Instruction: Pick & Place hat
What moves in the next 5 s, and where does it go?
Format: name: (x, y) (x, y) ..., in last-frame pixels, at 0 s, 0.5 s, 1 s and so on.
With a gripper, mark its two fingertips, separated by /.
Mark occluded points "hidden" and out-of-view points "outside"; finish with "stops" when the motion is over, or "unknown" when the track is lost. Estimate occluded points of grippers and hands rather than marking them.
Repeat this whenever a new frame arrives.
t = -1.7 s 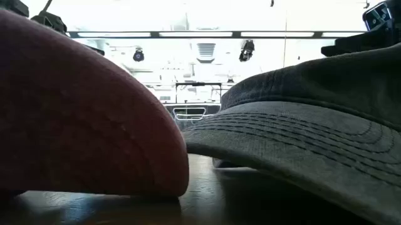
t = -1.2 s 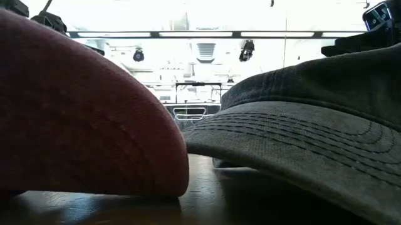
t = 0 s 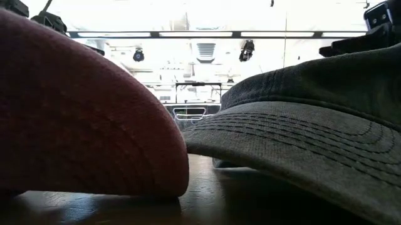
washed gray baseball cap: (316, 125) (316, 125) (316, 125) (316, 125) (316, 125) (313, 123) (311, 124) (311, 124) (310, 125) (301, 128) (304, 131)
pink baseball cap: (74, 117) (74, 117) (74, 117) (74, 117) (74, 117) (70, 116) (68, 117) (68, 117) (68, 116) (63, 119) (60, 121)
robot's left gripper: (107, 62)/(105, 55) (107, 62)/(105, 55) (107, 62)/(105, 55) (107, 62)/(105, 55) (107, 62)/(105, 55) (107, 37)/(103, 19) (83, 36)/(72, 11) (136, 33)/(135, 13) (140, 56)/(135, 41) (188, 122)/(186, 117) (251, 84)/(257, 76)
robot's right gripper: (331, 48)/(320, 53) (315, 47)/(313, 62) (309, 40)/(307, 56) (336, 71)/(337, 89) (357, 59)/(349, 79) (315, 45)/(316, 65) outside outside outside (315, 79)/(330, 101) (251, 8)/(260, 34)

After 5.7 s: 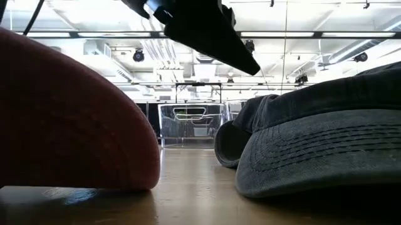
washed gray baseball cap: (326, 133) (316, 136) (312, 125) (316, 94) (298, 81) (248, 95) (246, 74) (227, 42) (227, 49) (239, 81) (238, 80)
robot's left gripper: (257, 59)/(256, 53) (279, 86)/(278, 81) (292, 98)/(290, 93) (295, 77)/(302, 79) (190, 94)/(186, 93) (144, 32)/(142, 23) (169, 3)/outside outside outside (110, 68)/(111, 55) (165, 81)/(174, 70)
robot's right gripper: outside outside (348, 101)/(350, 126) outside/(308, 4) (292, 8)/(289, 49) (327, 134)/(319, 140) (318, 61)/(318, 60) (319, 24)/(318, 24) (300, 46)/(300, 45) (306, 68)/(305, 68) (307, 61)/(306, 61)

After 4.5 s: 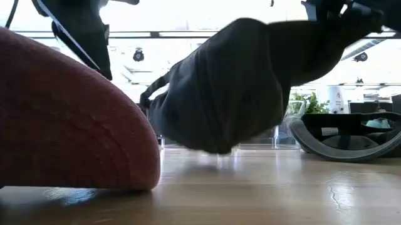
washed gray baseball cap: (239, 81) (238, 80) (237, 84) (237, 89) (236, 91) (234, 92) (225, 90) (233, 99) (257, 114) (272, 122) (278, 126)
robot's left gripper: (110, 68)/(111, 55) (165, 81)/(174, 70) (201, 58)/(210, 39) (144, 46)/(132, 42) (164, 62)/(148, 57) (167, 76)/(157, 74) (206, 32)/(206, 32) (240, 111)/(240, 111) (245, 114)/(245, 114) (249, 103)/(246, 107) (249, 52)/(247, 52)
robot's right gripper: (306, 68)/(305, 68) (307, 61)/(306, 61) (304, 73)/(304, 73) (306, 80)/(306, 80) (305, 80)/(305, 80) (305, 84)/(304, 83) (277, 85)/(276, 85) (286, 93)/(285, 93) (320, 111)/(313, 107) (369, 115)/(329, 102) (373, 74)/(332, 67)

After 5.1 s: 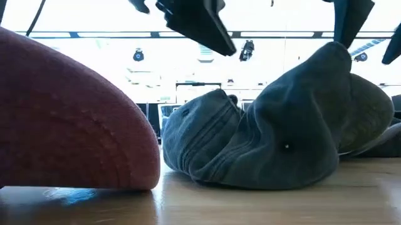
washed gray baseball cap: (278, 127) (278, 127) (282, 132) (287, 138) (292, 144) stops
robot's left gripper: (234, 45)/(231, 44) (201, 57)/(192, 46) (221, 111)/(217, 106) (217, 139)/(215, 141) (233, 108)/(234, 108) (243, 41)/(244, 35) (176, 61)/(176, 52) (181, 56)/(185, 47) (179, 56)/(185, 45) (157, 67)/(153, 59) (190, 104)/(179, 111)
robot's right gripper: (381, 63)/(338, 58) (290, 4)/(278, 27) (275, 59)/(272, 67) (353, 160)/(349, 162) (328, 112)/(324, 115) (341, 72)/(336, 75) outside outside outside outside outside/(379, 79)

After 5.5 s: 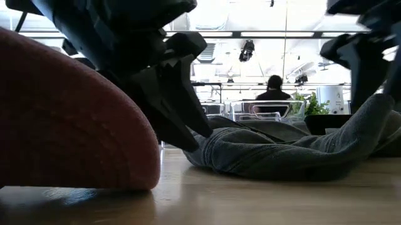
washed gray baseball cap: (293, 145) (299, 144) (306, 144) (311, 143) (315, 143) (318, 142) (320, 142) (312, 141) (305, 141) (309, 142) (316, 142)
pink baseball cap: (60, 121) (74, 120) (88, 119) (100, 118) (106, 119) (112, 119) (113, 121) (107, 124) (95, 121) (101, 121) (109, 120)
robot's left gripper: (210, 121)/(200, 133) (229, 142)/(223, 158) (251, 127)/(251, 140) (248, 134)/(245, 148) (251, 146)/(247, 162) (265, 131)/(264, 144) (269, 132)/(269, 132) (253, 127)/(252, 136) (239, 128)/(236, 144) (235, 146)/(231, 160) (247, 157)/(246, 172)
robot's right gripper: (383, 107)/(358, 108) (343, 128)/(326, 128) (346, 144)/(328, 145) (347, 144)/(329, 145) (351, 142)/(331, 144) (358, 138)/(336, 142) (357, 138)/(336, 142) (344, 131)/(326, 135) (341, 98)/(313, 103) (318, 135)/(295, 138) (323, 154)/(306, 156)

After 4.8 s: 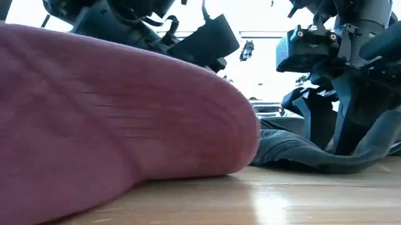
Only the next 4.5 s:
washed gray baseball cap: (313, 143) (309, 141) (304, 140) (304, 140) (309, 138) (298, 119) (262, 110) (237, 108) (240, 99) (243, 94)
pink baseball cap: (107, 121) (106, 120) (103, 120) (100, 117) (104, 113) (95, 112) (88, 112) stops
robot's left gripper: (245, 146)/(244, 160) (246, 141)/(246, 155) (242, 159)/(239, 173) (245, 187)/(240, 201) (250, 185)/(250, 186) (229, 121)/(229, 121) (207, 40)/(207, 40) (173, 71)/(173, 71) (174, 50)/(174, 50) (178, 46)/(178, 46)
robot's right gripper: (338, 156)/(315, 157) (310, 163)/(299, 163) (301, 87)/(286, 96) (313, 85)/(296, 96) (323, 84)/(304, 96) (307, 70)/(293, 83) (299, 34)/(290, 49) (348, 43)/(325, 65) (299, 48)/(277, 60) (307, 79)/(286, 85)

